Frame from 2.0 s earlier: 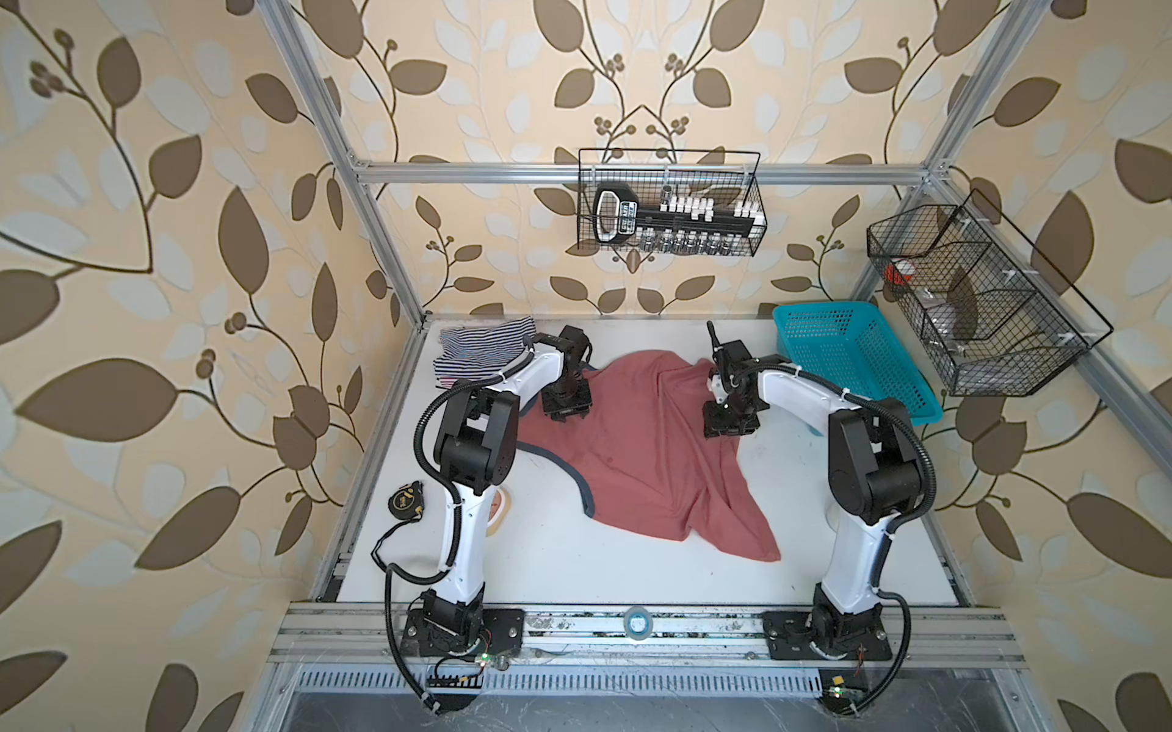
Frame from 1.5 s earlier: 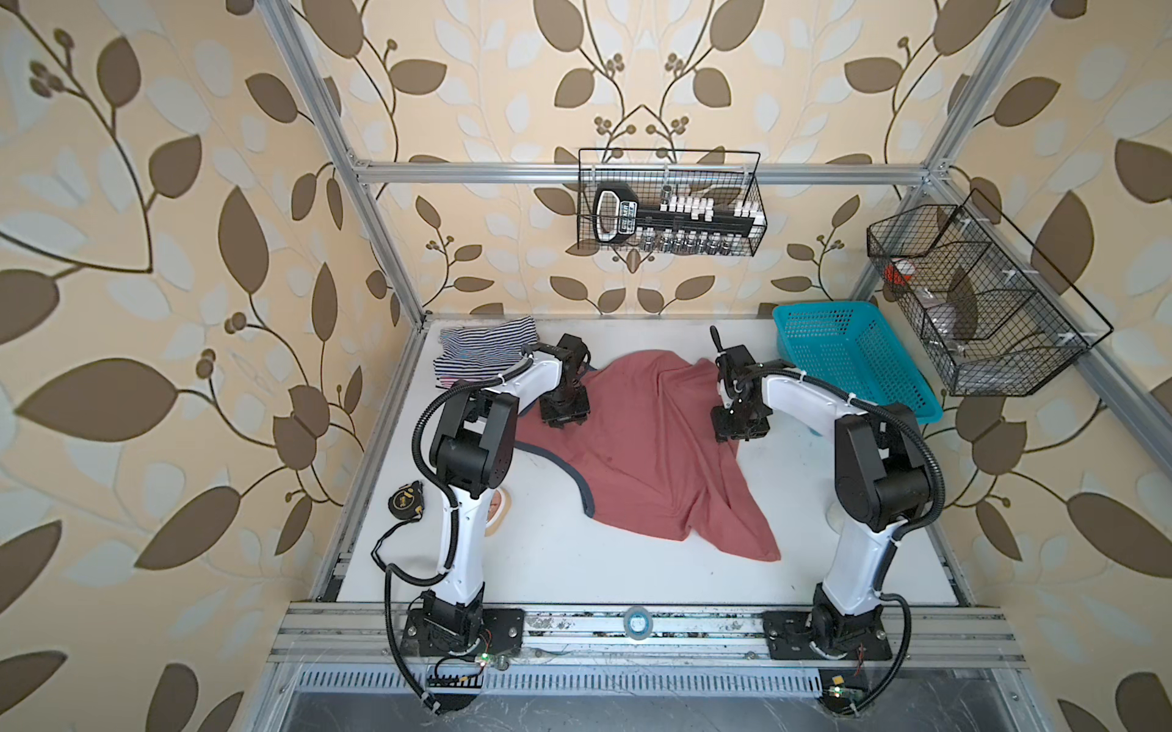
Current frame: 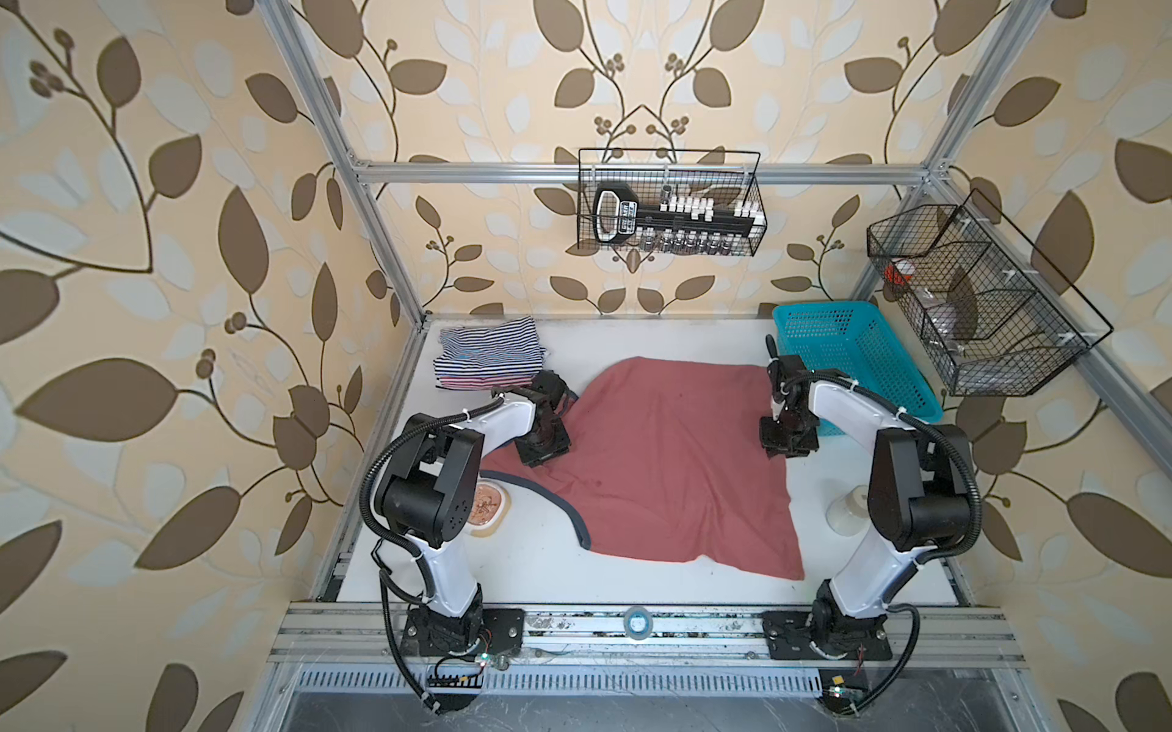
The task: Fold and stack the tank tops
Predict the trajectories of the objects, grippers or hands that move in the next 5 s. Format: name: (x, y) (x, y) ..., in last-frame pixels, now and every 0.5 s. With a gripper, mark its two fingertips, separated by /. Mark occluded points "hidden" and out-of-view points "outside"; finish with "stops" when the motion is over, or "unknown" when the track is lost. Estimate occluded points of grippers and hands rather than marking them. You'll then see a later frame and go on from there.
robot's left gripper: (542, 462)/(558, 454) (553, 428)/(577, 419) (563, 524)/(587, 526) (556, 546)/(583, 551) (557, 550)/(585, 554) (555, 554)/(582, 558) (560, 546)/(588, 549) (565, 544)/(594, 547) (577, 546)/(582, 546) (590, 519)/(590, 519) (598, 463)/(598, 463)
robot's right gripper: (769, 454)/(785, 456) (766, 437)/(787, 439) (775, 531)/(794, 534) (774, 558)/(794, 564) (779, 563)/(798, 574) (780, 566)/(797, 577) (778, 570)/(799, 584) (781, 573)/(797, 582) (784, 576)/(785, 576) (790, 550)/(790, 550) (745, 541)/(773, 554)

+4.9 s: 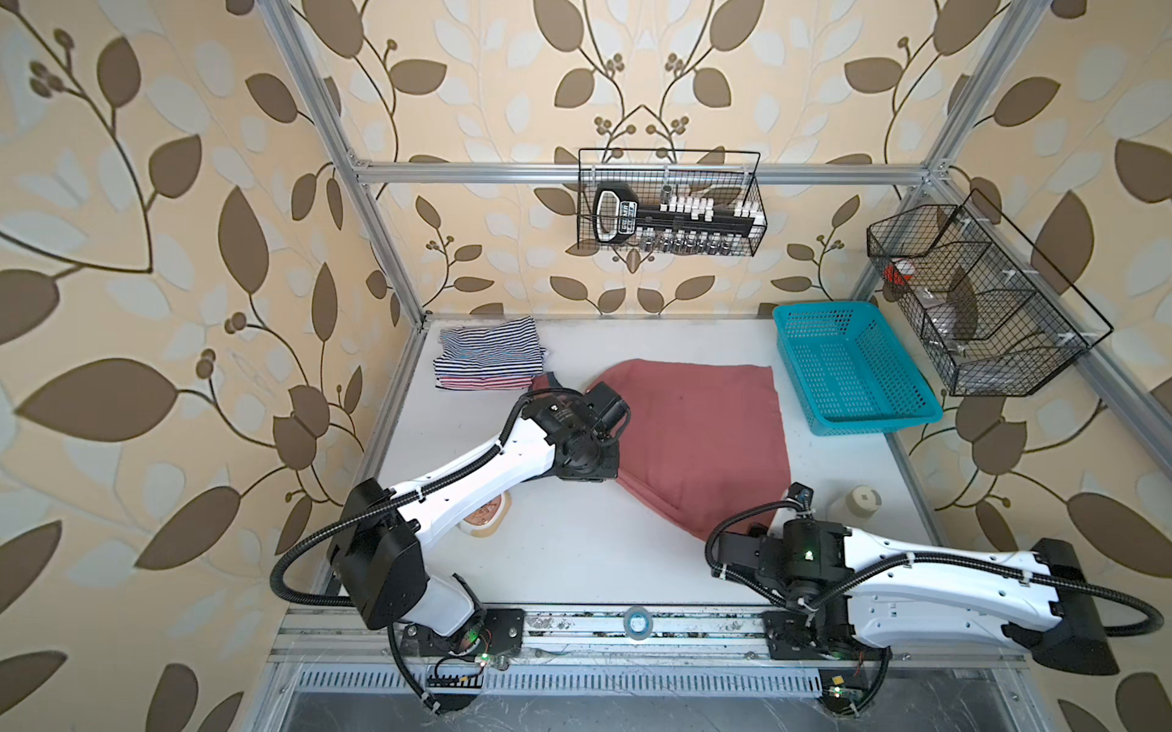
robot's left gripper: (599, 471)/(599, 471) (586, 458)/(586, 458) (584, 457)/(585, 457) (585, 457)/(586, 457) (589, 459)/(590, 459) (588, 464)/(589, 464) (587, 465)/(588, 465) (587, 465)/(588, 465) (585, 465)/(585, 465) (584, 498)/(585, 498) (585, 510)/(585, 510)
robot's right gripper: (755, 541)/(777, 552) (743, 563)/(769, 575) (753, 580)/(774, 590) (749, 571)/(770, 582) (756, 575)/(776, 583) (758, 577)/(779, 587) (770, 574)/(781, 579) (772, 575)/(773, 575) (790, 548)/(791, 548) (823, 518)/(823, 518) (840, 502)/(840, 502)

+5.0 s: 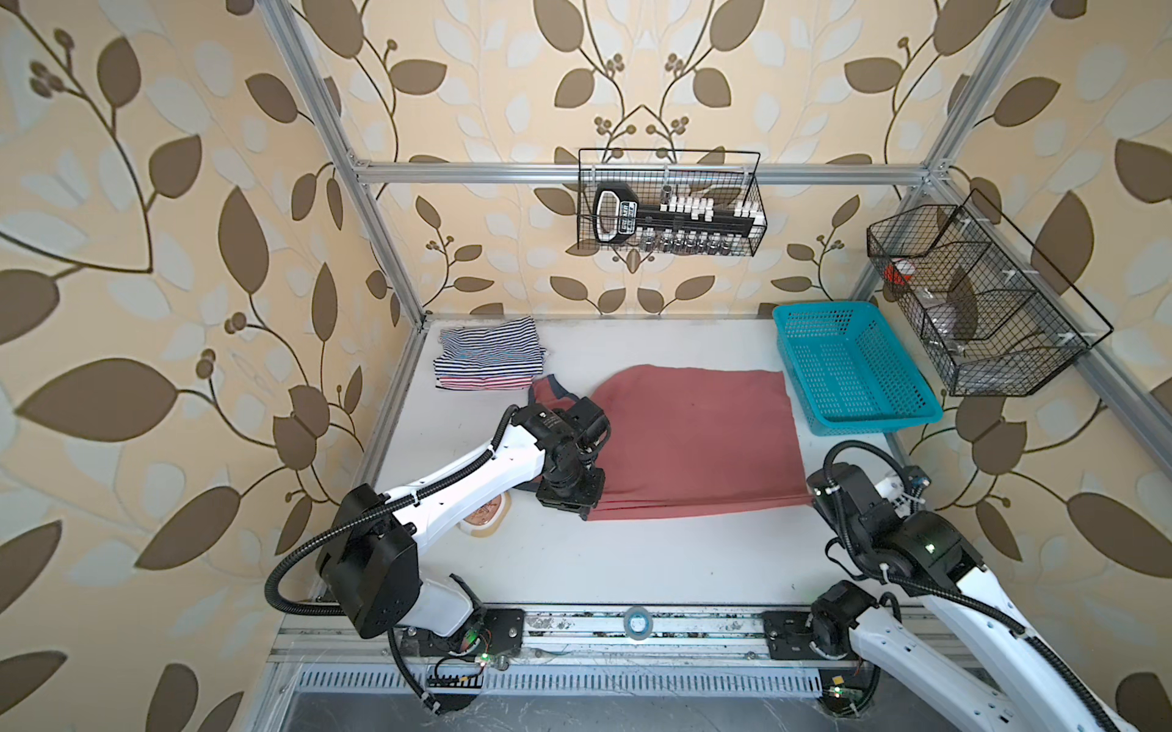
robot's left gripper: (585, 510)/(585, 510) (596, 494)/(597, 494) (600, 483)/(600, 483) (602, 469)/(603, 469) (600, 458)/(608, 460) (588, 434)/(606, 436) (560, 451)/(568, 452) (539, 457)/(548, 457) (518, 479)/(524, 478) (531, 430)/(541, 426) (561, 399)/(573, 394)
robot's right gripper: (840, 502)/(840, 502) (808, 488)/(808, 488) (806, 481)/(807, 482) (810, 474)/(811, 474) (807, 474)/(808, 474) (797, 455)/(816, 467) (746, 442)/(749, 444) (687, 481)/(688, 481) (678, 475)/(680, 476) (678, 455)/(687, 458) (696, 397)/(705, 401)

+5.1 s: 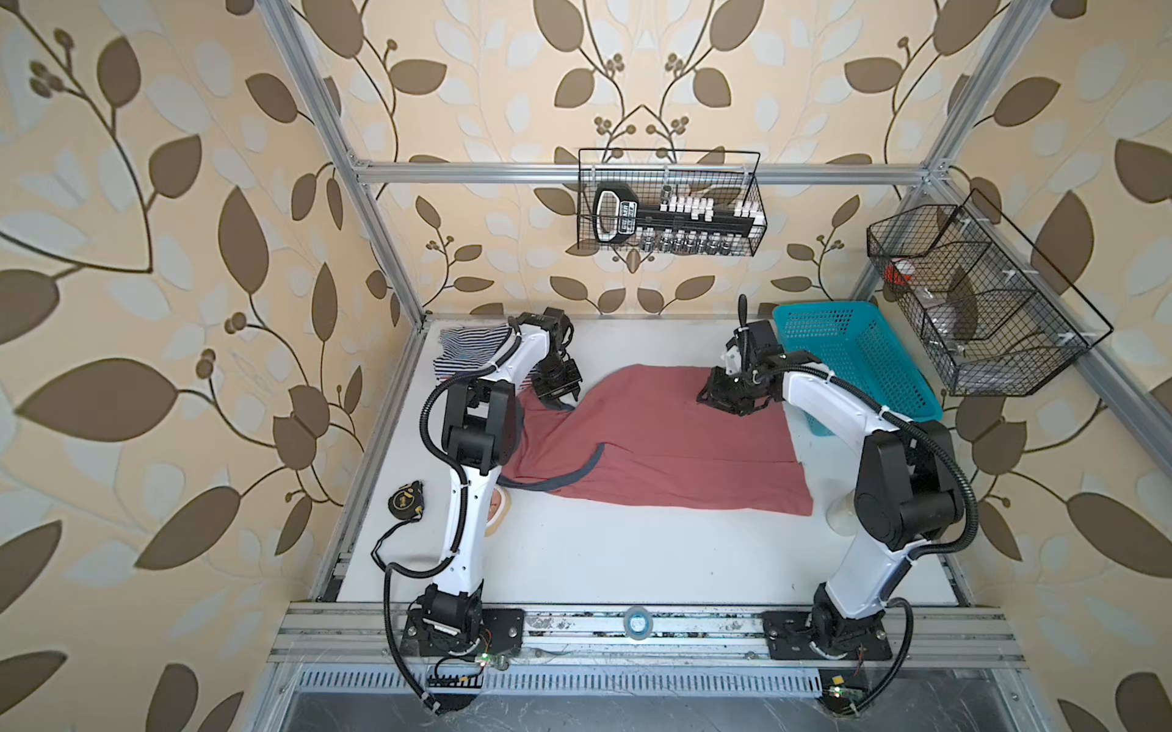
robot's left gripper: (564, 404)/(577, 399) (586, 409)/(601, 401) (588, 399)/(588, 398) (601, 431)/(614, 435) (590, 410)/(617, 415) (572, 387)/(593, 382) (590, 395)/(611, 390) stops
robot's right gripper: (698, 398)/(707, 402) (696, 402)/(705, 406) (698, 412)/(706, 416) (705, 424)/(713, 428) (721, 398)/(732, 403) (740, 368)/(754, 374) (751, 351)/(767, 358) (755, 356)/(769, 364) (755, 358)/(767, 363) (762, 356)/(778, 362) (751, 355)/(765, 360)

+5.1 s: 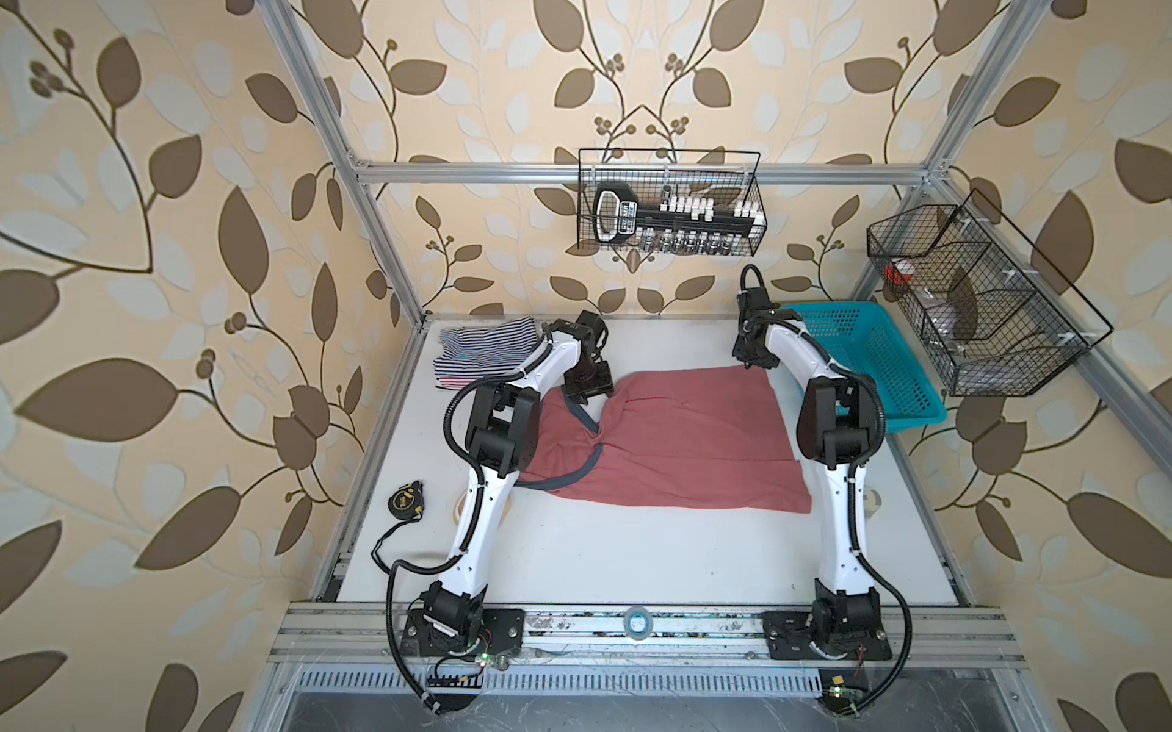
robot's right gripper: (751, 356)/(765, 360) (755, 366)/(768, 370) (762, 369)/(763, 369) (760, 363)/(771, 367) (756, 361)/(768, 365) (759, 363)/(759, 363) (776, 353)/(776, 353) (770, 380)/(771, 380) (778, 407)/(778, 407) (783, 430)/(784, 430) (787, 432)/(800, 435)

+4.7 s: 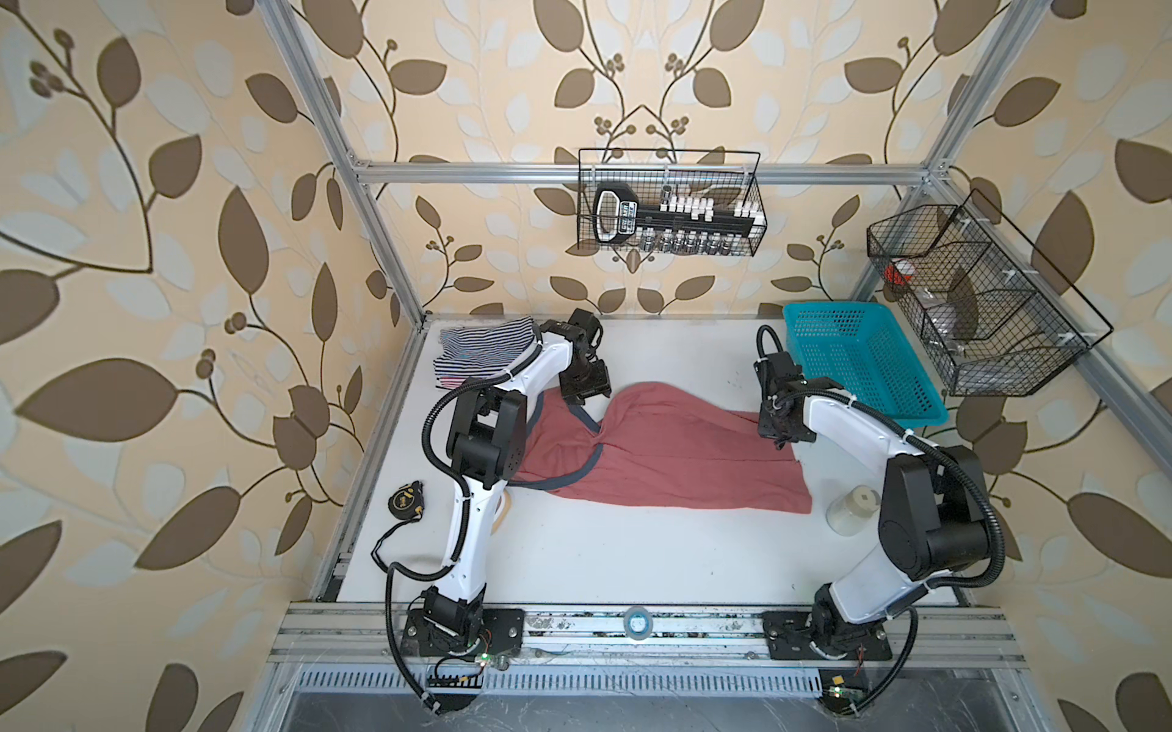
robot's left gripper: (588, 402)/(610, 396) (589, 401)/(611, 395) (584, 403)/(607, 396) (582, 402)/(605, 396) (580, 404)/(604, 399) (576, 404)/(601, 399) (567, 408)/(591, 402) (568, 402)/(592, 396) (571, 408)/(590, 405) (573, 409)/(574, 409) (546, 379)/(546, 379)
robot's right gripper: (787, 431)/(788, 431) (776, 421)/(792, 426) (682, 380)/(696, 388) (671, 377)/(686, 383) (675, 394)/(679, 395) (678, 387)/(679, 387) (676, 430)/(682, 429) (678, 442)/(689, 440) (694, 403)/(706, 403) stops

